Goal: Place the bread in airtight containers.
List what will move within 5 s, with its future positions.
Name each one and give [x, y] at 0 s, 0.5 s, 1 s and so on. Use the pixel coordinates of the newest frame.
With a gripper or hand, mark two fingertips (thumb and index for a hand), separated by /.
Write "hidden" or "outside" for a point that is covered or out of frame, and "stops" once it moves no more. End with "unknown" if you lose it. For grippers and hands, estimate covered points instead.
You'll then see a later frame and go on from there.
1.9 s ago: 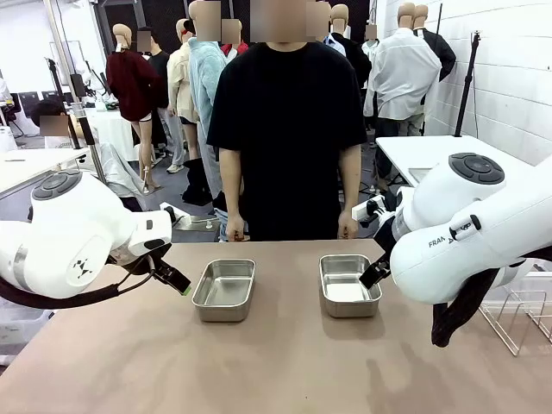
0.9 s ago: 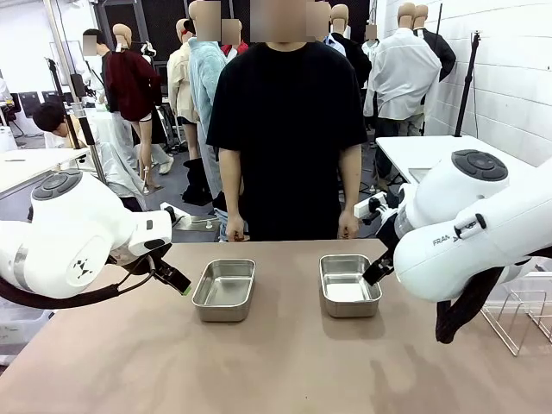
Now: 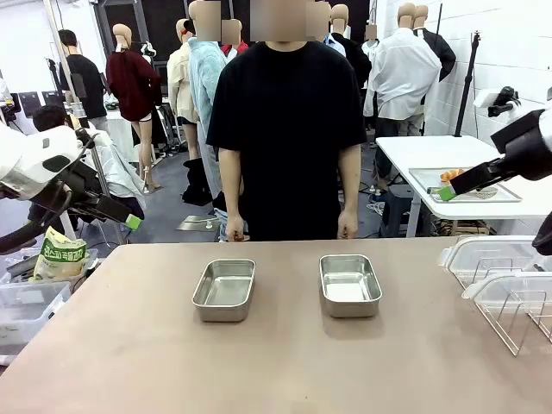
perforated metal baking tray: [463, 185] [463, 185] [463, 185] [463, 185] [463, 185] [463, 185] [416, 184] [357, 183] [306, 183] [287, 185] [278, 186]
metal tongs: [463, 191] [463, 191] [463, 191] [463, 191] [463, 191] [463, 191] [399, 186] [320, 180] [253, 175] [235, 177] [226, 176]
golden croissant: [460, 182] [460, 182] [460, 182] [460, 182] [460, 182] [460, 182] [408, 181] [343, 181] [288, 181] [269, 183] [258, 183]
golden croissant: [455, 176] [455, 176] [455, 176] [455, 176] [455, 176] [455, 176] [415, 176] [365, 177] [321, 178] [302, 180] [292, 181]
hand on the left: [241, 239]/[233, 242] [241, 239]/[233, 242] [241, 239]/[233, 242] [244, 238]/[236, 242] [376, 201]/[373, 210] [443, 188]/[439, 197] [388, 183]/[382, 192] [309, 179]/[302, 186] [242, 176]/[234, 182] [225, 179]/[217, 184] [217, 179]/[209, 184]
hand on the right: [340, 236]/[348, 240] [340, 236]/[348, 240] [340, 236]/[348, 240] [340, 233]/[348, 237] [397, 175]/[406, 174] [423, 167]/[430, 166] [406, 170]/[413, 170] [382, 171]/[390, 173] [359, 173]/[368, 175] [343, 174]/[351, 177] [335, 175]/[343, 178]
robot's right gripper: [481, 183]/[448, 192] [474, 192]/[444, 201] stops

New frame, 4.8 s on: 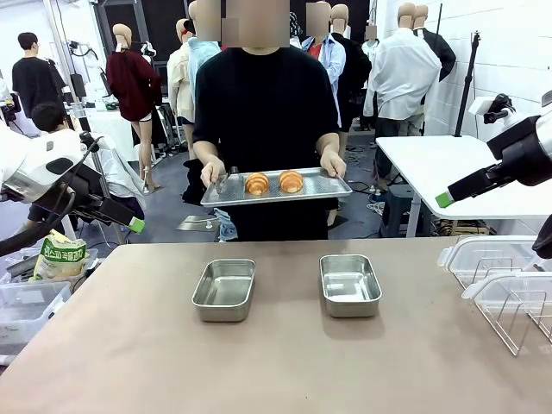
perforated metal baking tray: [276, 186] [282, 188] [286, 187] stops
metal tongs: [224, 178] [232, 177] [235, 176] stops
golden croissant: [257, 184] [263, 185] [267, 185] stops
golden croissant: [291, 181] [297, 183] [301, 184] stops
hand on the left: [215, 180]/[207, 185] [222, 179]/[215, 184] [226, 179]/[219, 184] stops
hand on the right: [333, 175]/[341, 179] [341, 176]/[349, 179] [344, 177]/[353, 179] stops
robot's left gripper: [138, 229]/[109, 221] [138, 229]/[109, 221] [139, 229]/[109, 221] [167, 233]/[133, 236] [187, 256]/[151, 265] [196, 265]/[160, 274] [203, 269]/[166, 272] [205, 280]/[168, 280] [214, 283]/[178, 283] [220, 291]/[184, 291] [221, 291]/[187, 292]
robot's right gripper: [477, 190]/[446, 199] [477, 190]/[446, 199] [475, 183]/[444, 194] [446, 217]/[409, 226] [414, 260]/[377, 272] [410, 285]/[374, 296] [407, 285]/[371, 294] [408, 278]/[372, 284] stops

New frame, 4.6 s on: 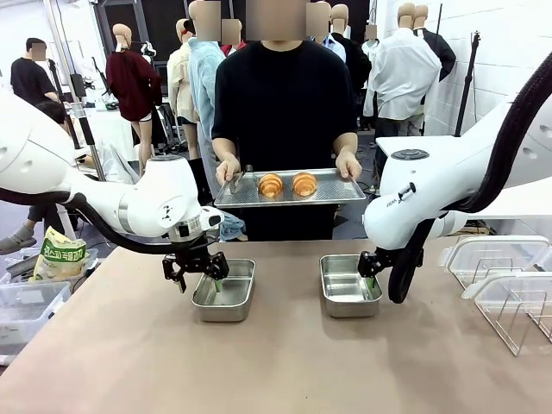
stainless steel container: [224, 290] [224, 290] [224, 290] [221, 285] [217, 280] [213, 274] [210, 256] [208, 238] stops
stainless steel container: [349, 285] [349, 285] [351, 285] [359, 280] [369, 274] [379, 268] [386, 245] [390, 222] stops
metal tongs: [238, 176] [238, 176] [238, 176] [238, 176] [239, 176] [239, 176] [239, 176] [239, 176] [237, 176] [237, 176] [249, 169]
hand on the left: [229, 179]/[221, 184] [229, 179]/[222, 185] [229, 179]/[222, 185] [229, 180]/[222, 185] [229, 180]/[222, 185] [229, 180]/[222, 185] [229, 180]/[222, 185] [229, 179]/[222, 184] [233, 175]/[224, 181] [242, 169]/[229, 176] [251, 160]/[237, 170]
robot's left gripper: [221, 291]/[185, 292] [220, 290]/[189, 291] [210, 292]/[195, 293] [205, 294]/[203, 294] [203, 294]/[202, 294] [196, 282]/[194, 282] [188, 248]/[186, 249] stops
robot's right gripper: [406, 279]/[371, 285] [404, 275]/[370, 281] [393, 281]/[368, 284] [384, 286]/[377, 286] [382, 286]/[380, 286] [401, 272]/[398, 272] [409, 225]/[406, 225] stops

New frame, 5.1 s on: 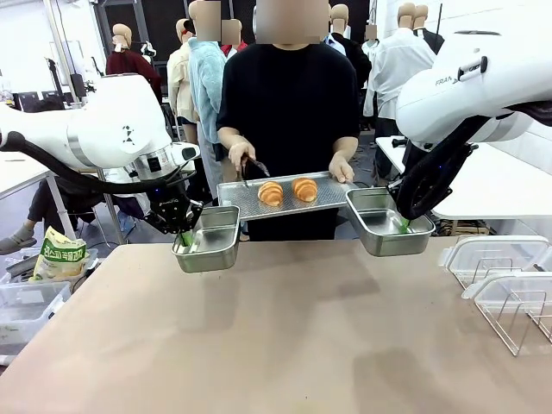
stainless steel container: [208, 239] [208, 239] [208, 239] [208, 239] [208, 239] [208, 239] [208, 239] [208, 239] [208, 240] [211, 252] [218, 275]
metal tongs: [251, 167] [249, 161] [237, 167] [217, 190] [219, 181] [244, 180] [249, 183] [250, 184] [253, 180] [256, 177] [256, 176]
golden croissant: [271, 194] [262, 179] [243, 188] [220, 226] [220, 236] [221, 237] [221, 237] [221, 237] [221, 238] [224, 250] [231, 275]
hand on the left: [253, 158]/[239, 169] [252, 151]/[239, 164] [241, 155]/[227, 166] [224, 172]/[207, 180] [228, 163]/[208, 173] [249, 171]/[234, 180] [251, 176]/[236, 185] [251, 176]/[235, 185] [257, 173]/[241, 182] [263, 171]/[246, 179] [264, 170]/[247, 177]
robot's left gripper: [189, 244]/[187, 244] [189, 244]/[187, 244] [189, 244]/[187, 244] [189, 244]/[187, 244] [189, 244]/[187, 244] [189, 244]/[187, 244] [189, 244]/[187, 244] [189, 244]/[187, 244] [189, 244]/[187, 244] [192, 255]/[190, 255] [209, 295]/[207, 295]

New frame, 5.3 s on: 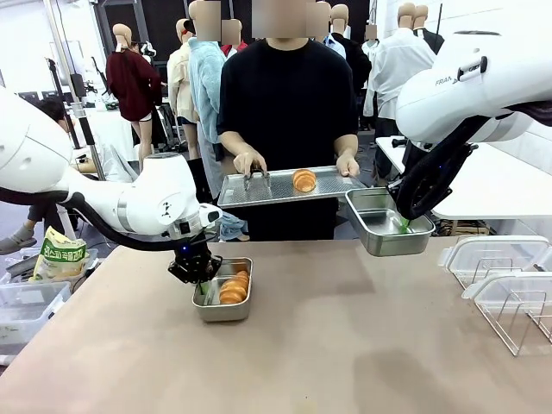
metal tongs: [256, 176] [257, 176] [257, 175] [258, 175] [258, 175] [258, 175] [258, 175] [259, 176] [259, 176] [259, 176] [272, 167]
hand on the left: [264, 170]/[248, 177] [265, 170]/[248, 176] [266, 169]/[249, 176] [267, 169]/[249, 176] [267, 170]/[250, 176] [267, 170]/[250, 176] [268, 170]/[250, 176] [268, 171]/[250, 177] [268, 171]/[250, 177] [268, 171]/[250, 177] [273, 157]/[259, 167]
robot's left gripper: [206, 293]/[204, 294] [205, 294]/[202, 294] [210, 294]/[189, 296] [215, 290]/[179, 293] [216, 289]/[179, 292] [216, 289]/[179, 292] [208, 265]/[170, 266] [195, 234]/[161, 234] [180, 227]/[147, 226] stops

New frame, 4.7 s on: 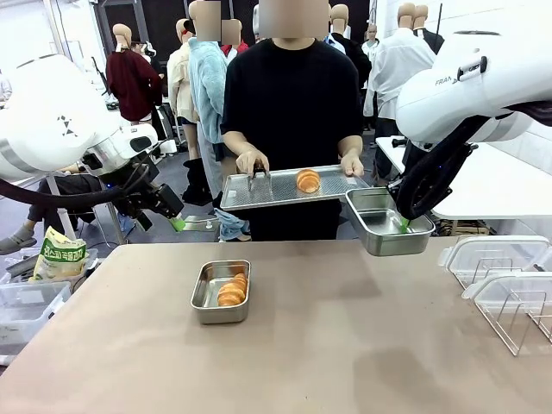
perforated metal baking tray: [295, 187] [293, 193] [295, 200] [298, 198] [302, 196] [305, 195] [305, 195] [305, 196] [296, 196] [281, 195] [280, 191]
metal tongs: [259, 176] [280, 161] [296, 170] [302, 155] [319, 149] [332, 153] [314, 155] [295, 156] [279, 164] [265, 176] [262, 176]
golden croissant: [308, 181] [307, 185] [310, 187] [322, 170] [345, 171] [369, 192] [373, 204] [376, 215] [378, 220] stops
hand on the left: [267, 170]/[251, 177] [276, 149]/[265, 160] [285, 155]/[274, 167] [286, 139]/[276, 152] [302, 126]/[294, 140] [319, 125]/[311, 140] [301, 134]/[292, 148] [283, 142]/[273, 156] [269, 153]/[258, 166] [257, 166]/[244, 178] [256, 167]/[243, 179]
hand on the right: [349, 174]/[359, 176] [342, 175]/[350, 176] [339, 173]/[347, 174] [340, 171]/[348, 173] [342, 167]/[351, 170] [346, 165]/[355, 168] [350, 169]/[358, 170] [353, 172]/[360, 173] [345, 174]/[352, 175] [329, 176]/[337, 177] [327, 173]/[335, 174]

